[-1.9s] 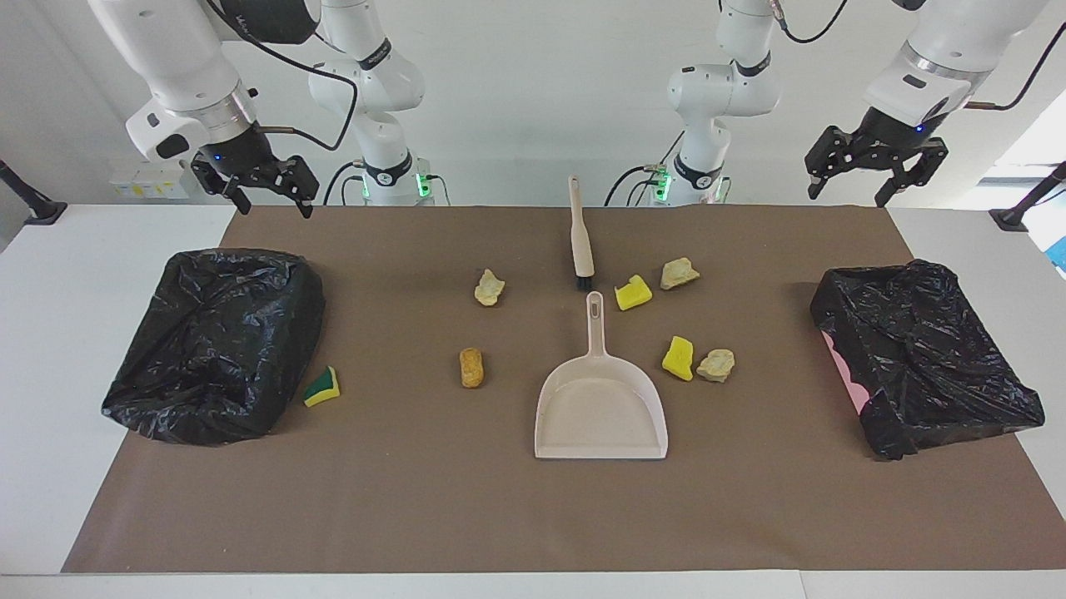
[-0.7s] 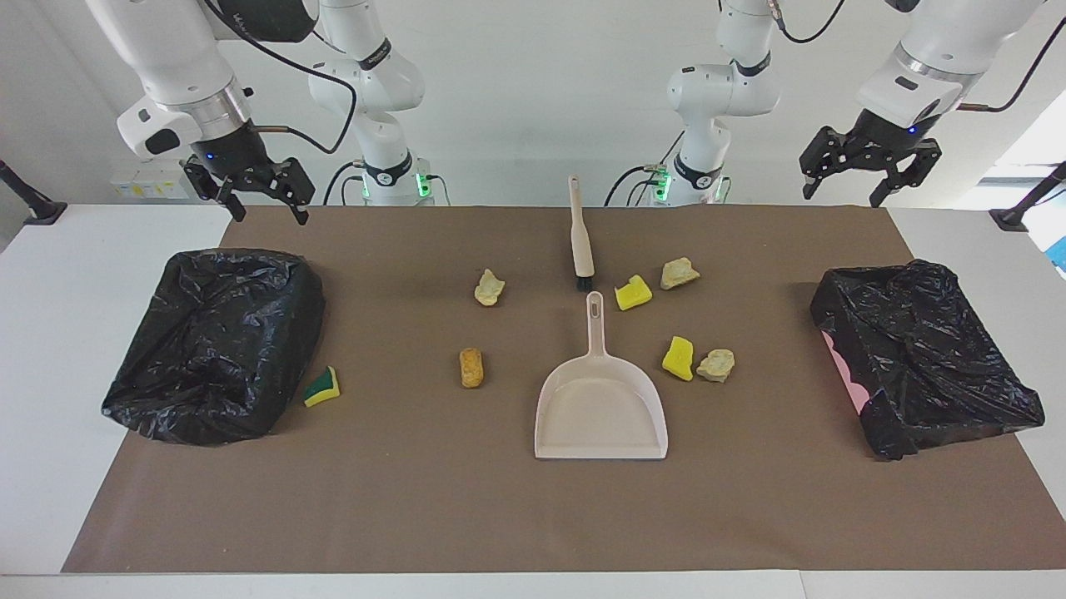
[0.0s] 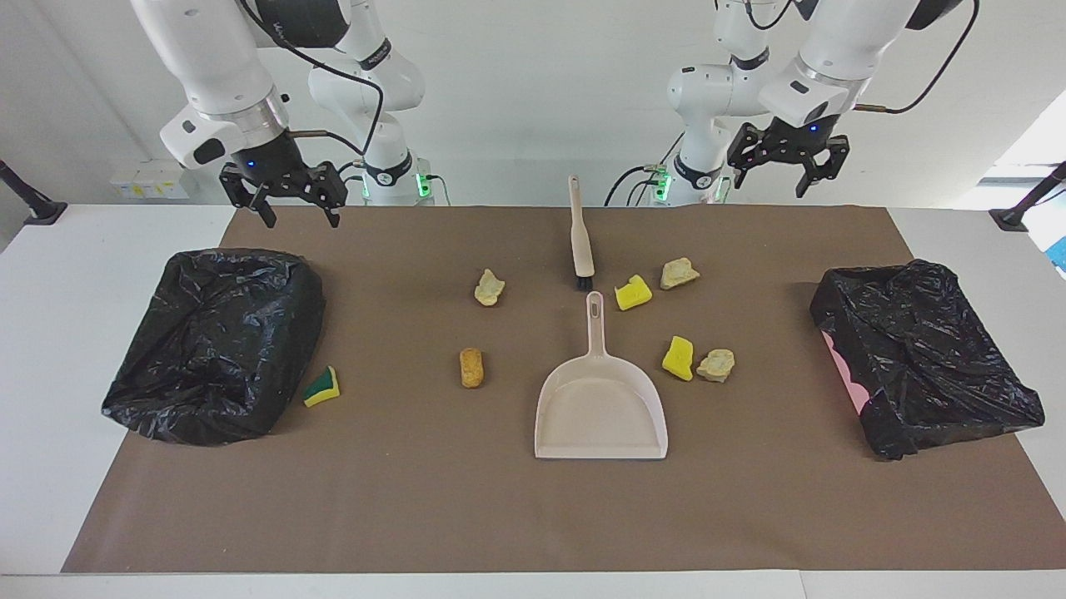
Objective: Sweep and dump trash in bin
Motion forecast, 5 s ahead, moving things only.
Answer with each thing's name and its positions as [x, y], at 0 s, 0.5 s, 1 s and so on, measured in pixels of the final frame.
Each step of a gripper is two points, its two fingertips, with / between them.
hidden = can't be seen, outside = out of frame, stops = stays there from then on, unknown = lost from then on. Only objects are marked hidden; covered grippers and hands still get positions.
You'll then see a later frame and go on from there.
beige dustpan: [600, 396] [600, 396] [600, 396] [600, 396] [600, 396] [603, 396] [603, 396] [600, 397] [582, 399] [561, 382] [546, 370]
beige hand brush: [580, 236] [580, 236] [580, 236] [580, 236] hidden hidden hidden hidden [609, 253] [648, 286] [676, 308]
yellow sponge piece: [633, 293] [633, 293] [633, 293] [633, 293] [633, 293] [633, 293] [633, 293] [633, 293] [636, 295] [667, 317] [688, 331]
robot's left gripper: [723, 180]/[778, 188] [635, 193]/[683, 200] [583, 197]/[626, 203] [559, 197]/[597, 203] [562, 202]/[587, 205] [564, 203]/[583, 206] [569, 205]/[579, 207] [581, 207]/[592, 208] [603, 219]/[614, 220] [639, 247]/[651, 249] [693, 268]/[705, 270]
robot's right gripper: [285, 229]/[343, 228] [381, 304]/[435, 300] [461, 328]/[511, 330] [529, 326]/[576, 331] [557, 320]/[602, 322] [559, 325]/[597, 326] [559, 328]/[594, 328] [559, 333]/[586, 330] [556, 340]/[571, 338] [525, 326]/[541, 322] [474, 312]/[485, 301]

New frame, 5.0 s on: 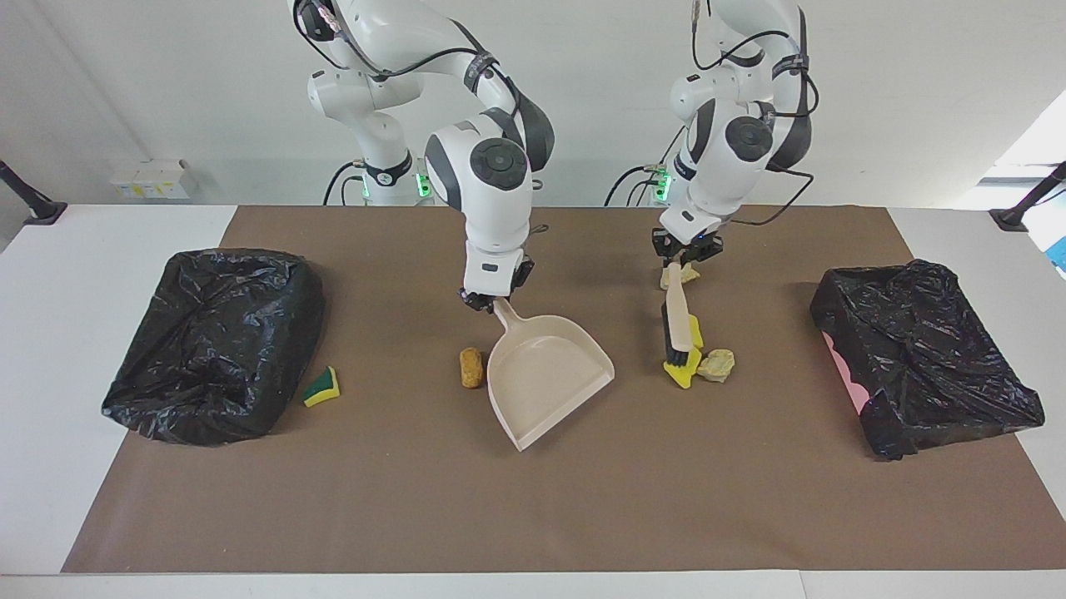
beige dustpan: [546, 371] [542, 336] [553, 325] [555, 324] [559, 323] [563, 321] [563, 311] [565, 301] [567, 298] [575, 295] [576, 296]
beige hand brush: [675, 308] [744, 325] [749, 335] [736, 333] [672, 311] [616, 291] [685, 279] [705, 266] [720, 256] [666, 276] [633, 278]
yellow sponge piece: [688, 331] [675, 321] [673, 319] [673, 319] [648, 302] [626, 286] [628, 293] [628, 293] [628, 293] [607, 302] [593, 313]
yellow sponge piece: [683, 366] [683, 366] [683, 366] [683, 366] [617, 349] [560, 334] [561, 326] [565, 316] [567, 315] stops
pale bread chunk: [678, 273] [678, 273] [678, 273] [678, 273] [678, 273] [678, 273] [678, 273] [678, 273] [678, 273] [642, 291] [618, 306]
pale bread chunk: [716, 364] [716, 364] [715, 364] [712, 363] [646, 339] [590, 318] [585, 307] [586, 299] stops
robot's left gripper: [692, 268]/[704, 270] [741, 285]/[754, 285] [738, 294]/[752, 294] [696, 276]/[709, 278] [633, 254]/[645, 258] [626, 246]/[639, 249] [660, 234]/[672, 231] [680, 221]/[689, 215] [675, 225]/[684, 220] [633, 247]/[642, 242] [599, 244]/[610, 242]
robot's right gripper: [475, 312]/[486, 301] [478, 312]/[482, 299] [496, 312]/[499, 299] [501, 310]/[503, 297] [502, 313]/[504, 300] [502, 313]/[504, 300] [500, 315]/[499, 302] [507, 306]/[504, 294] [512, 304]/[510, 291] stops

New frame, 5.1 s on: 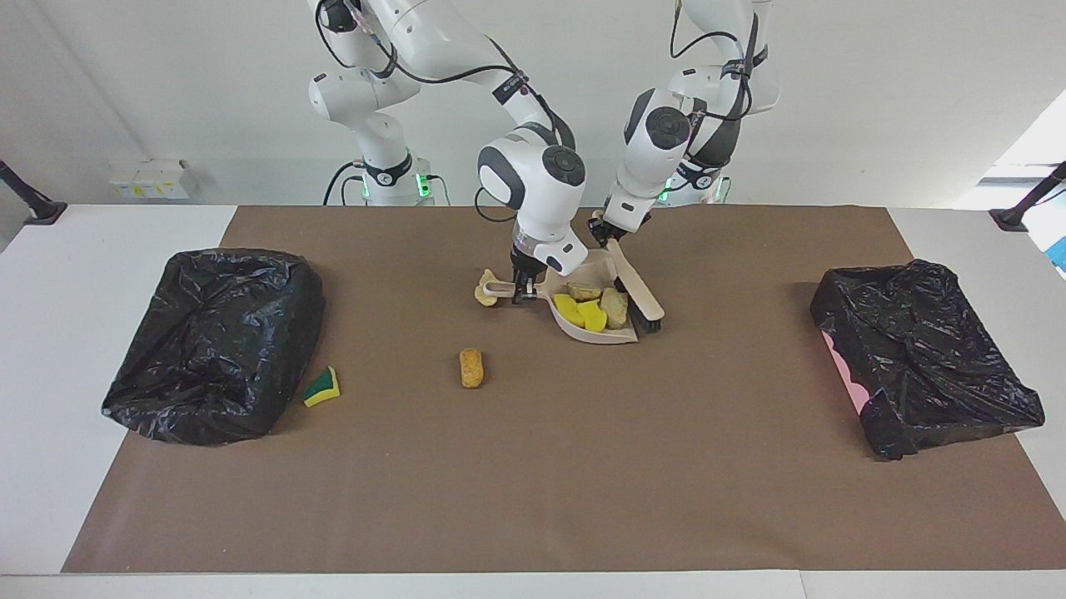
beige dustpan: [576, 296] [566, 307] [541, 313] [457, 315] [373, 316] [300, 315] [220, 289] [187, 276] [194, 269] [200, 262] [231, 267]
beige hand brush: [630, 278] [641, 271] [620, 256] [604, 248] [587, 240] [574, 235] stops
yellow sponge piece: [591, 314] [582, 329] [557, 336] [467, 340] [376, 343] [297, 344] [210, 319] [183, 308] [194, 315] [204, 322] [212, 326]
yellow sponge piece: [570, 310] [556, 318] [529, 323] [439, 323] [349, 324] [271, 322] [186, 294] [159, 286] [172, 294] [184, 303] [194, 309]
pale bread chunk: [615, 308] [609, 325] [584, 335] [496, 337] [407, 339] [330, 339] [244, 316] [220, 306] [236, 313] [252, 320] [263, 324]
pale bread chunk: [585, 291] [571, 302] [549, 306] [467, 307] [385, 307] [313, 305] [230, 279] [200, 268] hidden hidden hidden
robot's left gripper: [599, 243]/[609, 241] [614, 232]/[625, 229] [594, 212]/[606, 211] [568, 199]/[579, 198] [557, 200]/[567, 198] [558, 200]/[569, 199] [552, 200]/[577, 200] [560, 213]/[602, 217] [655, 239]/[707, 245] [768, 209]/[829, 216] [782, 211]/[847, 216]
robot's right gripper: [515, 304]/[514, 292] [506, 310]/[505, 297] [477, 309]/[479, 296] [415, 315]/[418, 300] [305, 316]/[310, 301] [176, 288]/[187, 273] [92, 256]/[102, 241] [68, 250]/[77, 234] [37, 224]/[47, 208] [24, 201]/[36, 186] [135, 234]/[144, 220]

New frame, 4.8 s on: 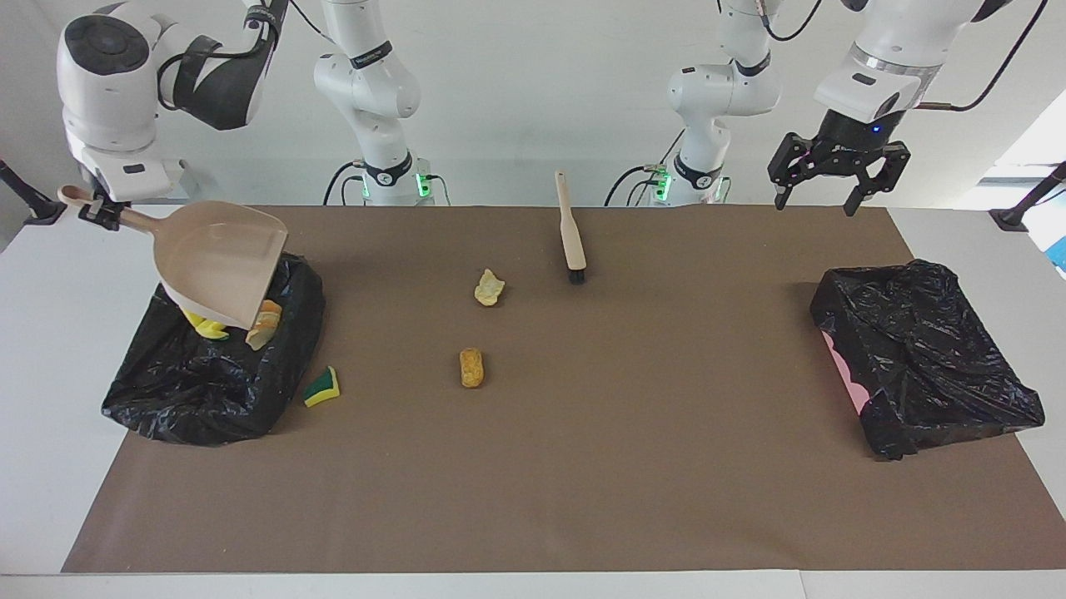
beige dustpan: [205, 258] [288, 287] [371, 317] [441, 343] [467, 359] [532, 383] [566, 392] stops
robot's left gripper: [784, 206]/[849, 211] [774, 210]/[838, 216] [799, 211]/[862, 214] [808, 204]/[871, 206] [813, 201]/[874, 202] [817, 200]/[877, 200] [816, 200]/[876, 201] [815, 201]/[875, 201] [789, 220]/[851, 224] [695, 281]/[753, 289] [596, 315]/[648, 318]
robot's right gripper: [97, 223]/[108, 209] [210, 259]/[218, 245] [313, 289]/[322, 276] [378, 300]/[391, 289] [437, 303]/[452, 297] [510, 313]/[526, 312] [559, 328]/[575, 328] [547, 333]/[582, 333] [541, 286]/[587, 283] [547, 243]/[589, 239] [546, 213]/[581, 209]

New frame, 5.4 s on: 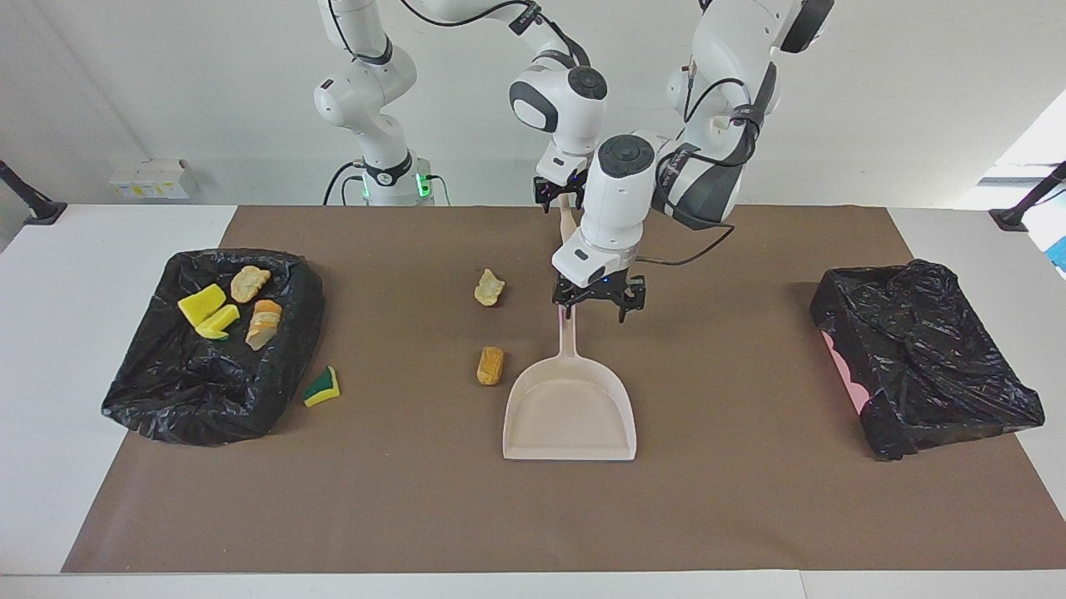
beige dustpan: [570, 398] [570, 398] [570, 398] [572, 399] [612, 397] [619, 383] [633, 354] [632, 338] stops
beige hand brush: [571, 230] hidden hidden hidden [511, 236] [454, 265] [337, 326] [332, 339] [418, 339] [436, 332] [406, 347]
green and yellow sponge piece: [322, 388] [322, 388] [322, 388] [322, 388] [322, 388] [322, 388] [322, 388] [342, 386] [410, 380] [453, 368] [453, 377]
robot's left gripper: [562, 316]/[610, 320] [552, 335]/[595, 335] [562, 342]/[577, 342] [584, 344]/[599, 345] [636, 327]/[651, 332] [672, 318]/[685, 328] [685, 307]/[692, 320] [682, 300]/[688, 312] stops
robot's right gripper: [547, 210]/[576, 207] [555, 204]/[577, 202] [561, 203]/[571, 202] [551, 201]/[561, 201] [511, 197]/[522, 199] [430, 242]/[442, 245] [335, 283]/[348, 285] [316, 306]/[329, 308] [397, 301]/[409, 301] [416, 286]/[429, 284] [383, 305]/[396, 304]

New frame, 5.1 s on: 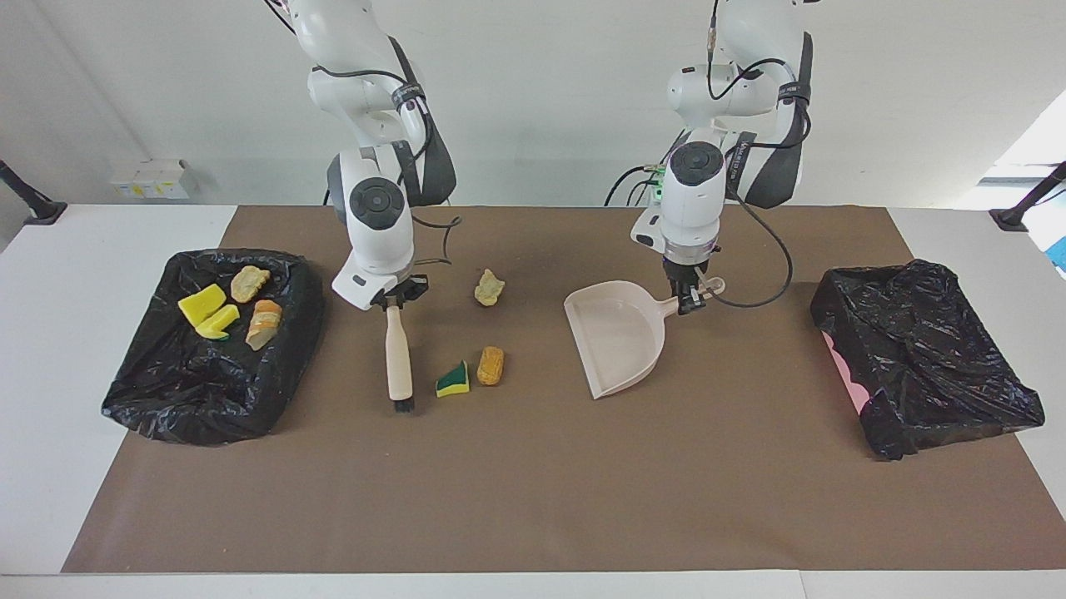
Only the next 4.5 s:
beige dustpan: [626, 334] [611, 328] [611, 326] [613, 320] stops
beige hand brush: [398, 351] [458, 347] [519, 324] [549, 309] [518, 301] [474, 274] [456, 255] [464, 257] [479, 265] [526, 274]
small pale bread scrap: [488, 288] [488, 288] [488, 288] [488, 288] [488, 288] [488, 288] [488, 288] [488, 288] [498, 288] [545, 295]
orange-brown bread roll: [490, 364] [505, 358] [551, 322] [562, 290] [561, 289] [561, 286] [560, 286] [557, 293] [556, 295] [577, 296]
green and yellow sponge piece: [453, 379] [482, 368] [539, 344] [581, 327] stops
robot's right gripper: [386, 307]/[398, 306] [439, 309]/[451, 307] [514, 284]/[525, 281] [545, 274]/[556, 270] [501, 257]/[513, 255] [468, 223]/[480, 224] [459, 215]/[470, 217] [466, 221]/[477, 222] [497, 232]/[507, 233] [571, 239]/[582, 239]

